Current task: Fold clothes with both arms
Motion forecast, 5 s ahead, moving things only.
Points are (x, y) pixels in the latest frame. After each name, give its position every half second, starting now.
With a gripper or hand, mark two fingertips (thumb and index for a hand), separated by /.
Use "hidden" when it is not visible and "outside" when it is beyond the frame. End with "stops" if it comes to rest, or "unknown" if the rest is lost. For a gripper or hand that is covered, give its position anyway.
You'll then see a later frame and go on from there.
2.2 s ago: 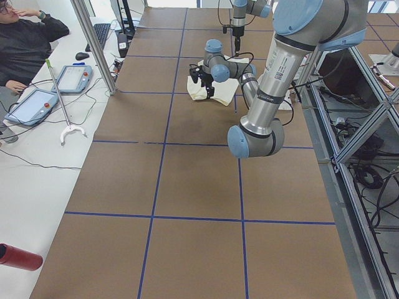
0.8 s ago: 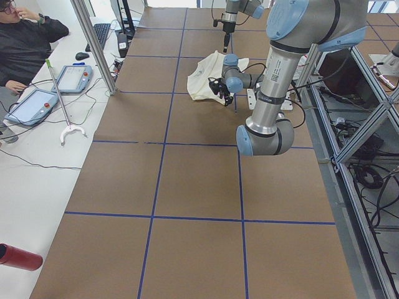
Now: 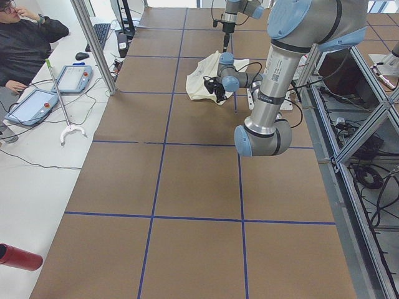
cream cloth garment: (214, 78) (207, 85) (200, 90) (192, 94) (186, 98) stops
robot's left gripper: (218, 102)/(218, 102) (192, 107)/(192, 107) (164, 110)/(164, 110) (147, 107)/(147, 107) (142, 107)/(141, 101) (156, 99)/(154, 87) (174, 90)/(173, 78) (177, 90)/(175, 78) stops
robot's right gripper: (224, 53)/(225, 50) (224, 54)/(224, 50) (222, 53)/(223, 50) (220, 56)/(221, 52) (218, 59)/(219, 55) (213, 67)/(214, 61) (211, 83)/(211, 75) (214, 89)/(212, 79) stops

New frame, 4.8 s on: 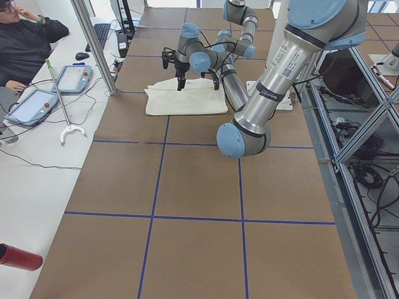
human hand on the right: (17, 12)/(13, 9) (24, 11)/(20, 7) (30, 11)/(26, 6) (30, 11)/(27, 7) (31, 12)/(28, 8) (31, 13)/(28, 9) (26, 14)/(23, 10) (21, 15)/(17, 10) (18, 15)/(14, 10) stops
robot's left gripper: (179, 90)/(177, 78) (180, 91)/(178, 78) (182, 92)/(180, 79) (182, 92)/(181, 79) (184, 93)/(182, 80) (204, 103)/(199, 91) (226, 109)/(219, 99) (229, 110)/(223, 103) (227, 112)/(222, 105) (227, 112)/(223, 107) (227, 111)/(226, 109)
robot's right gripper: (216, 89)/(214, 78) (215, 87)/(213, 76) (213, 86)/(211, 74) (209, 81)/(207, 70) (205, 76)/(203, 65) (206, 71)/(203, 62) stops

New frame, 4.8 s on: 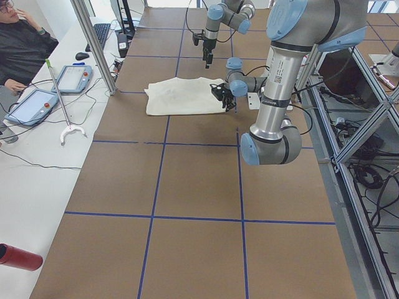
human hand on the right: (18, 15)/(14, 10) (18, 15)/(14, 10) (18, 15)/(14, 11) (18, 15)/(15, 11) (19, 16)/(15, 11) (19, 16)/(16, 12) (20, 17)/(16, 13) (20, 18)/(17, 14) stops
robot's right gripper: (207, 68)/(204, 61) (207, 68)/(204, 61) (210, 72)/(211, 64) (217, 77)/(221, 70) (218, 81)/(222, 73) (219, 83)/(223, 75) (218, 87)/(222, 79) (218, 86)/(221, 79) (218, 87)/(222, 79) (218, 86)/(221, 81) (219, 85)/(220, 84)

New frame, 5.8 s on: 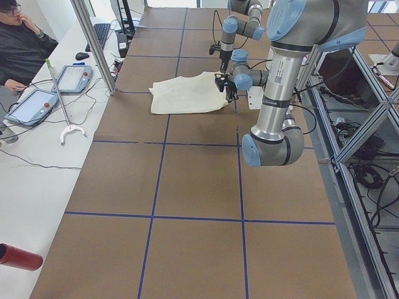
cream cloth garment: (190, 94) (199, 93) (201, 93) (194, 95) (187, 98) (183, 98) (183, 98) (182, 97) stops
human hand on the right: (21, 19)/(17, 15) (21, 19)/(17, 15) (21, 19)/(17, 15) (21, 19)/(17, 15) (21, 19)/(17, 15) (21, 19)/(17, 15) (21, 19)/(18, 15) (26, 21)/(24, 17) (29, 22)/(27, 18) stops
robot's left gripper: (228, 102)/(228, 102) (245, 90)/(245, 90) (238, 85)/(238, 84) (206, 89)/(206, 89) (178, 96)/(178, 96) (172, 100)/(171, 97) (173, 102)/(171, 89) (186, 101)/(183, 87) (188, 102)/(185, 88) (190, 103)/(188, 89) (198, 98)/(196, 84)
robot's right gripper: (223, 77)/(223, 77) (233, 73)/(234, 73) (224, 73)/(224, 73) (199, 72)/(199, 72) (178, 79)/(178, 79) (169, 81)/(170, 80) (159, 71)/(165, 66) (159, 65)/(165, 59) (159, 64)/(164, 58) stops

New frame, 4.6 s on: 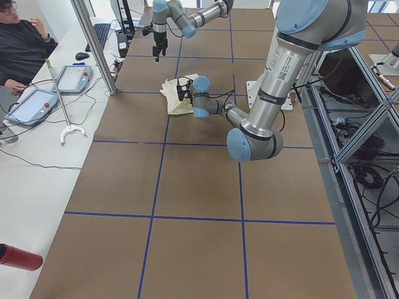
cream cloth garment: (181, 95) (184, 95) (187, 94) stops
human hand on the right: (32, 24)/(31, 19) (31, 25)/(29, 20) (31, 25)/(28, 21) (32, 23)/(30, 18) (35, 19)/(34, 14) (38, 15)/(39, 9) stops
robot's left gripper: (191, 103)/(188, 89) (201, 98)/(199, 84) (212, 100)/(209, 86) (217, 95)/(214, 81) (219, 93)/(217, 79) (194, 97)/(196, 84) (153, 130)/(163, 118) (141, 184)/(157, 168) (152, 209)/(165, 190) (160, 221)/(170, 200) (162, 222)/(172, 201)
robot's right gripper: (158, 61)/(164, 56) (158, 61)/(164, 55) (158, 61)/(164, 55) (158, 61)/(164, 55) (159, 56)/(164, 51) (166, 40)/(168, 34) (180, 17)/(179, 11) (192, 4)/outside (195, 7)/(193, 2) (195, 5)/(194, 0) (199, 3)/outside

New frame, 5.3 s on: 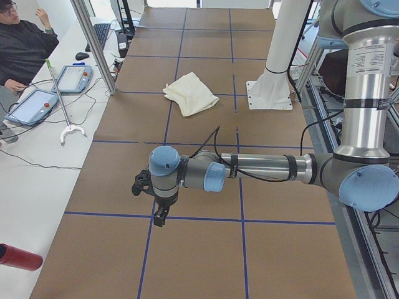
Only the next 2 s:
human hand on the right: (37, 15)/(37, 9) (37, 15)/(37, 9) (34, 20)/(35, 14) (32, 25)/(33, 19) (30, 29)/(31, 24)

